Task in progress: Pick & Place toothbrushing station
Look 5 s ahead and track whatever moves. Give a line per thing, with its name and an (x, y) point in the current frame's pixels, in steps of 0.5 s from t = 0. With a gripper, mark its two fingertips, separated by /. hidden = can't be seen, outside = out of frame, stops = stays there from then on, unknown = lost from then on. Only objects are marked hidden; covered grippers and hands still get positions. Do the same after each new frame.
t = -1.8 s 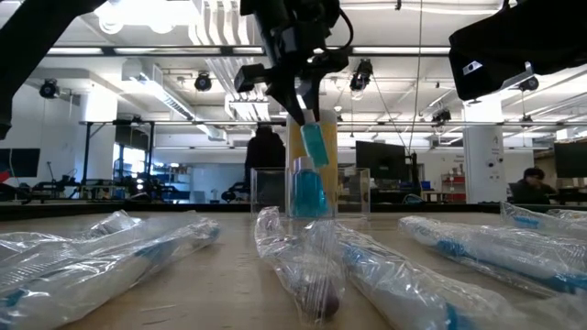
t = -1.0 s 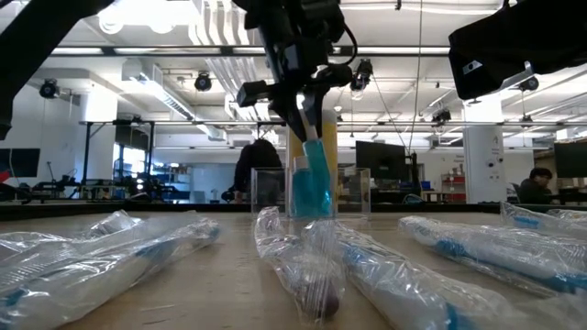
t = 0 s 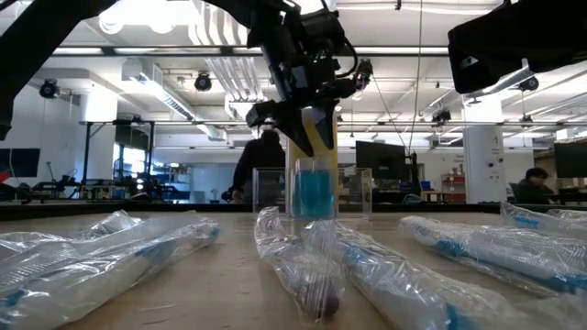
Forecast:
robot's left gripper: (328, 145)/(310, 153) (310, 90)/(300, 93) (240, 90)/(240, 90) (218, 139)/(218, 139) (231, 169)/(231, 169) (240, 175)/(240, 175) (237, 154)/(237, 154) (190, 76)/(190, 76) (163, 89)/(162, 89) stops
robot's right gripper: (451, 38)/(449, 39) (444, 44)/(443, 45) (394, 116)/(394, 116) (356, 166)/(356, 166) (356, 172)/(356, 173) (355, 171)/(356, 172) (350, 140)/(350, 140) (420, 80)/(420, 80) outside outside outside

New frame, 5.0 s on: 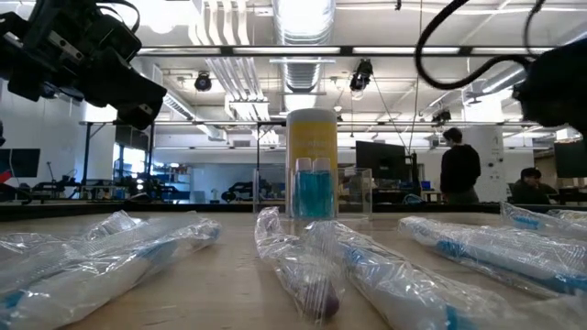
wrapped blue and white toothbrush: hidden hidden hidden hidden (363, 74) (342, 129) (339, 162) (344, 168) (343, 168) (338, 172) (338, 173)
robot's left gripper: (162, 89)/(162, 89) (162, 90)/(162, 90) (162, 90)/(162, 90) (165, 85)/(164, 85) (166, 86)/(166, 85) (167, 88)/(166, 88) (167, 93)/(166, 93) (168, 94)/(167, 93) (169, 95)/(169, 95) (169, 95)/(169, 94) (175, 66)/(174, 66)
robot's right gripper: outside outside (576, 243)/(577, 243) (407, 72)/(408, 72) (357, 48)/(357, 48) (329, 110)/(329, 110) (331, 135)/(331, 135) (336, 144)/(337, 144) (351, 110)/(359, 113) (395, 60)/(397, 71) (465, 15)/(464, 21)

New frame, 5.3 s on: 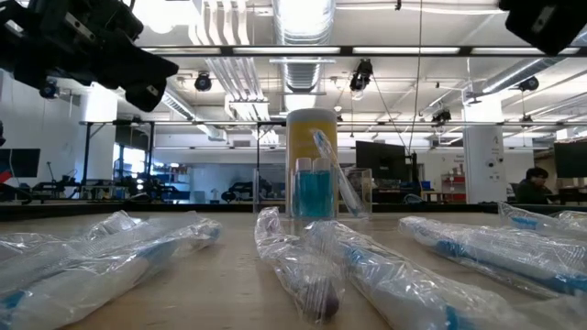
wrapped pale pink toothbrush: hidden hidden hidden hidden hidden hidden hidden hidden (554, 199) (492, 134) (388, 27)
robot's left gripper: (174, 66)/(174, 65) (173, 68)/(173, 68) (169, 82)/(169, 81) (169, 83)/(169, 82) (169, 84)/(168, 84) (167, 89)/(167, 89) stops
robot's right gripper: (508, 7)/(508, 8) (583, 41)/(583, 42) outside outside outside outside outside outside outside (451, 58)/(451, 58) outside

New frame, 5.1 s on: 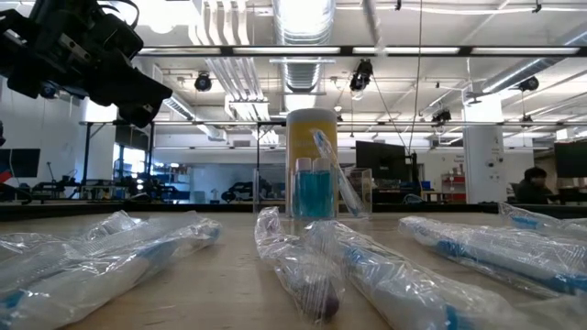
wrapped pale pink toothbrush: (368, 6) (334, 88) (343, 138) (349, 151) (351, 163) (350, 165) (345, 166) stops
robot's left gripper: (168, 90)/(168, 90) (165, 101)/(164, 101) (164, 102)/(164, 102) (164, 105)/(163, 105) (165, 101)/(165, 100) (165, 101)/(165, 100) (165, 101)/(165, 101) (165, 101)/(165, 101) (173, 72)/(173, 71) (178, 69)/(178, 69) (187, 35)/(187, 35)
robot's right gripper: outside (326, 52)/(326, 52) (334, 103)/(334, 103) (336, 118)/(336, 118) (340, 139)/(340, 139) (340, 143)/(340, 143) (345, 112)/(353, 118) (408, 48)/(407, 57) (437, 68)/(437, 69) (446, 53)/(445, 53) (451, 91)/(451, 91)

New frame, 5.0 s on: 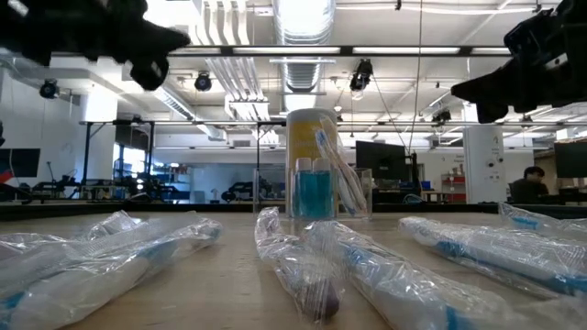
wrapped grey-blue toothbrush: (57, 247) (57, 247) (57, 247) (57, 247) (57, 247) (57, 249) (56, 247) (56, 244) (55, 242) (55, 243) (60, 236)
robot's left gripper: (187, 35)/(187, 35) outside outside (102, 74)/(103, 72) (71, 183)/(101, 161) (73, 251)/(109, 242) (24, 255)/(28, 265) (40, 200)/(55, 195) (30, 210)/(51, 206) (9, 274)/(27, 276) (21, 283)/(25, 289)
robot's right gripper: (451, 91)/(451, 91) (451, 90)/(451, 90) (450, 79)/(450, 79) (450, 79)/(450, 79) (450, 80)/(450, 80) (451, 88)/(451, 88) stops

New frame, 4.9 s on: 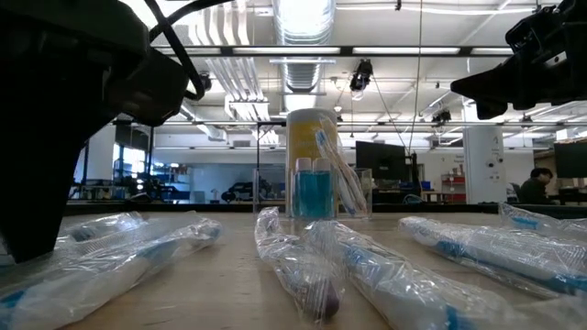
wrapped grey-blue toothbrush: (57, 245) (74, 199) (124, 72) (164, 20) (170, 52) (186, 30) (248, 6) (271, 49) (283, 107) (279, 152) (277, 163)
robot's left gripper: (19, 282)/(27, 289) (37, 233)/(36, 233) (172, 10)/(172, 10) outside (171, 26)/(171, 26) (172, 12)/(172, 12) outside (284, 24)/(284, 24) (287, 92)/(287, 92) (288, 136)/(288, 136) (287, 143)/(287, 143)
robot's right gripper: (451, 87)/(451, 87) (451, 87)/(450, 87) (450, 92)/(450, 92) (450, 92)/(450, 92) (450, 88)/(449, 88) (449, 63)/(448, 64) stops

